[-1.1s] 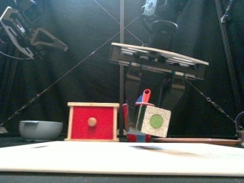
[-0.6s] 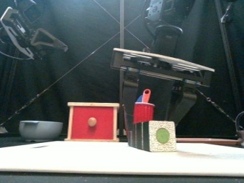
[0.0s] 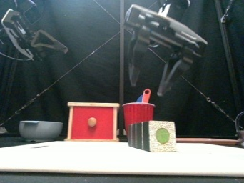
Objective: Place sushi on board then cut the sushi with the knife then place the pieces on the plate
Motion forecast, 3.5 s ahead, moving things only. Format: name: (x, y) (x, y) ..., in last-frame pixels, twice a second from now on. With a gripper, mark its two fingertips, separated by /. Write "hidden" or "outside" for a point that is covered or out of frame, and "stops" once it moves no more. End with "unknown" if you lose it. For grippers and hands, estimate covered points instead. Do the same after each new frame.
robot's left gripper: (62, 48)/(62, 48) (62, 49)/(62, 49) (61, 51)/(61, 51) (60, 53)/(60, 53) (59, 57)/(59, 57) (59, 57)/(59, 57) (59, 59)/(59, 59) (59, 60)/(59, 60)
robot's right gripper: (128, 77)/(156, 88) (140, 53)/(155, 63) (148, 65)/(156, 72) (143, 83)/(148, 89) (142, 89)/(147, 93) (142, 90)/(146, 95) (142, 94)/(146, 98) (141, 94)/(145, 99)

